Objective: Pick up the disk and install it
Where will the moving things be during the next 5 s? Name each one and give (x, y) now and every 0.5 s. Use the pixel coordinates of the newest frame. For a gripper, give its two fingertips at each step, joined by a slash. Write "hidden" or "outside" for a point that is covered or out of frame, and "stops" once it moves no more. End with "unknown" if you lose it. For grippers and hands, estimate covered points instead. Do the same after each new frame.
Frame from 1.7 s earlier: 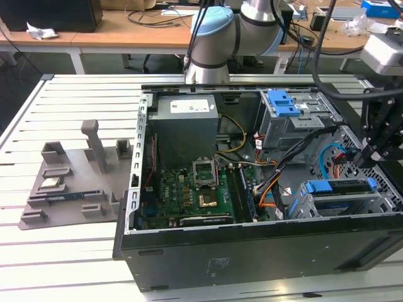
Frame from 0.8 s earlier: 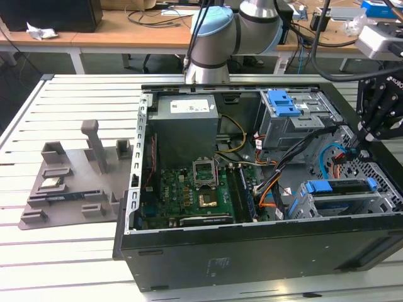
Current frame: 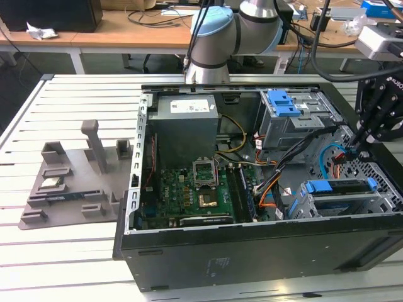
gripper: (356, 145)/(358, 148) (353, 141)/(361, 153) (350, 143)/(358, 155) (350, 147)/(358, 158) (350, 148)/(358, 159) (352, 151)/(356, 157) (356, 157)/(358, 159) (358, 167)/(360, 170) (356, 170)/(359, 173) (357, 174)/(359, 177) (355, 175)/(358, 178)

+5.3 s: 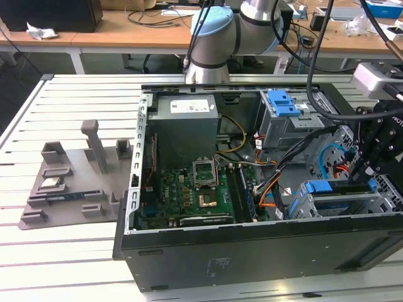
gripper: (355, 175)/(357, 179) (353, 175)/(355, 178) (354, 177)/(356, 180) (353, 177)/(355, 180) (354, 175)/(357, 178) (354, 174)/(356, 177) (353, 175)/(355, 178) (353, 175)/(355, 178) (353, 176)/(355, 179) (351, 178)/(354, 182) (356, 162)/(364, 172)

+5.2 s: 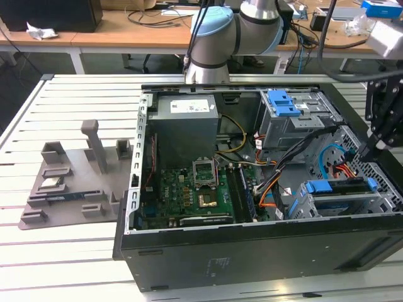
blue SATA cable: (332, 155) (332, 155) (332, 155) (332, 156) (331, 156) (331, 157) (330, 159) (330, 162) (329, 164) stops
gripper: (363, 158)/(364, 159) (365, 148)/(371, 156) (348, 147)/(357, 159) (340, 151)/(348, 164) (341, 153)/(347, 162) (343, 157)/(345, 160) (345, 165)/(347, 168) (344, 171)/(346, 174) (342, 175)/(344, 178) (340, 177)/(342, 180) (339, 178)/(341, 181)

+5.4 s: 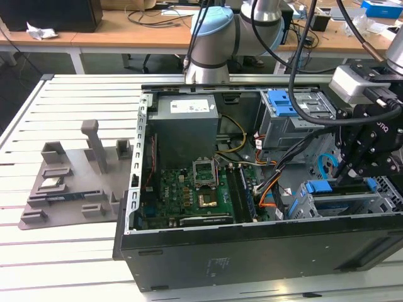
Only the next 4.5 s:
gripper: (338, 178)/(340, 181) (338, 176)/(340, 179) (339, 175)/(341, 178) (340, 173)/(342, 176) (340, 175)/(342, 178) (340, 176)/(342, 179) (338, 178)/(341, 181) (338, 178)/(341, 181) (347, 163)/(347, 164) (353, 152)/(354, 152)

